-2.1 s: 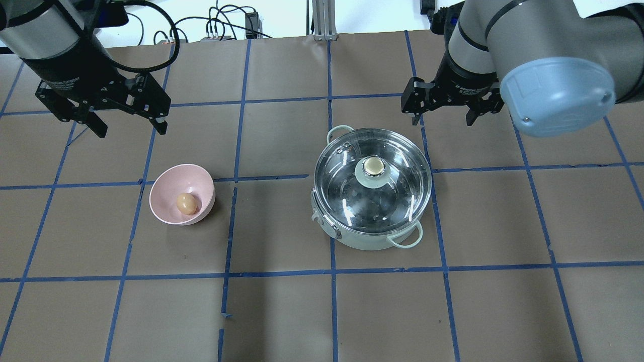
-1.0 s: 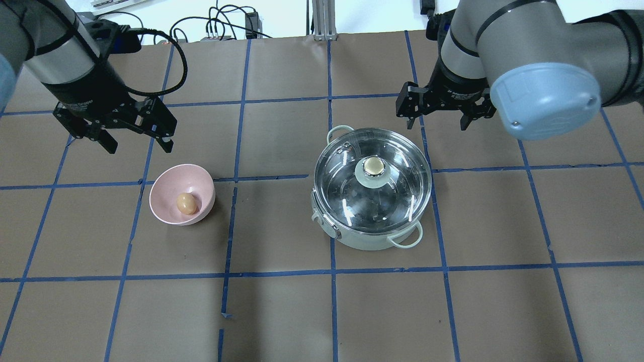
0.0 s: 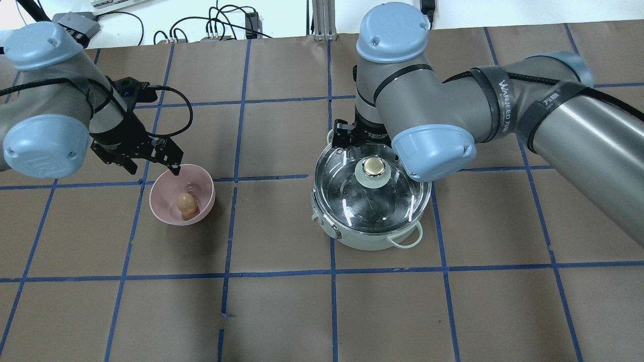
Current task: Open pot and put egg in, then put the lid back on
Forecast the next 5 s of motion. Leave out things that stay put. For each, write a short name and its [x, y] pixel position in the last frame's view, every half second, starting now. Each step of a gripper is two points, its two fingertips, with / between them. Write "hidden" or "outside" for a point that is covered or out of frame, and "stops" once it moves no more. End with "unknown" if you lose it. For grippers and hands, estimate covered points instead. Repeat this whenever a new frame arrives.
glass pot lid with knob: [372, 180] [372, 180] [372, 180] [375, 176] [397, 159] [438, 143] [461, 139] [473, 137] stops
robot's left gripper: [136, 170]/[176, 171] [153, 182]/[190, 177] [163, 194]/[199, 182] [166, 197]/[200, 181] [166, 197]/[200, 179] [168, 199]/[201, 181] [170, 201]/[203, 183] [171, 205]/[202, 188] [180, 206]/[199, 195] stops
robot's right gripper: [350, 153]/[393, 156] [348, 165]/[392, 168] [353, 169]/[388, 170] [363, 162]/[386, 164] [384, 141]/[408, 144] [425, 127]/[449, 128] [453, 123]/[477, 123] [462, 123]/[487, 122] stops

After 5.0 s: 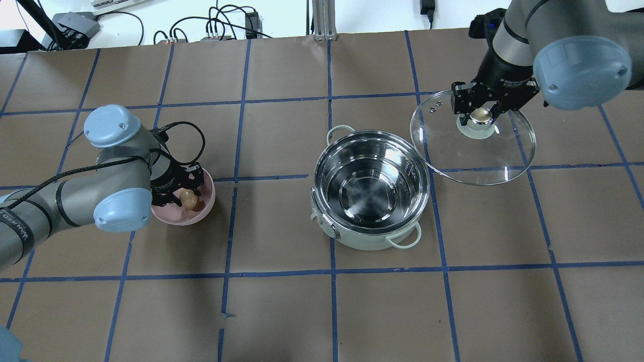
brown egg: [187, 199] [189, 191] [203, 169] [252, 164] [301, 160] [331, 166] [335, 175] [335, 182] [336, 185] stops
glass pot lid with knob: [473, 138] [473, 138] [473, 139] [472, 139] [471, 140] [471, 140] [470, 139] [468, 139] [466, 139] [446, 144] [398, 157]
robot's left gripper: [181, 202]/[197, 193] [179, 190]/[196, 181] [194, 169]/[212, 160] [238, 147]/[257, 137] [298, 151]/[318, 144] [322, 166]/[343, 161] [327, 173]/[347, 170] [325, 180]/[345, 178] [319, 174]/[351, 170] [291, 150]/[329, 144] [215, 129]/[260, 124]
robot's right gripper: [462, 124]/[486, 123] [462, 124]/[486, 124] [462, 125]/[486, 124] [461, 125]/[485, 124] [460, 126]/[484, 125] [460, 126]/[484, 126] [460, 127]/[484, 126] [457, 125]/[481, 125] [456, 124]/[481, 124] [442, 126]/[467, 126] [387, 140]/[412, 142]

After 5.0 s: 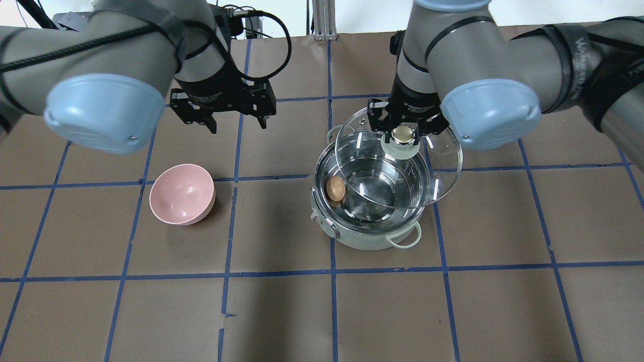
glass pot lid with knob: [399, 157] [375, 170] [370, 178] stops
robot's left gripper: [217, 129]/[261, 124] [127, 120]/[179, 114] [116, 118]/[169, 112] stops
robot's right gripper: [387, 140]/[413, 142] [363, 153]/[387, 155] [358, 166]/[382, 168] stops

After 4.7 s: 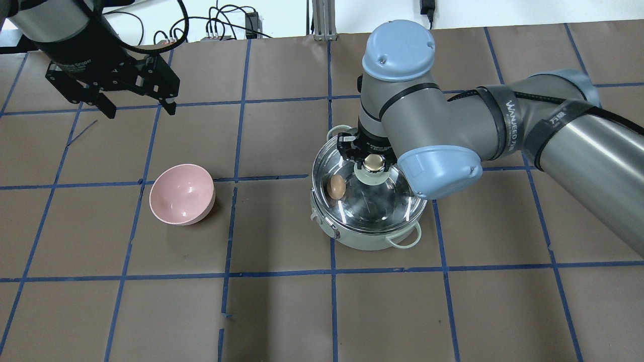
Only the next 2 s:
robot's right gripper: [359, 166]/[383, 168] [358, 165]/[385, 168] [368, 148]/[398, 151] [402, 121]/[443, 124] [422, 111]/[471, 115]

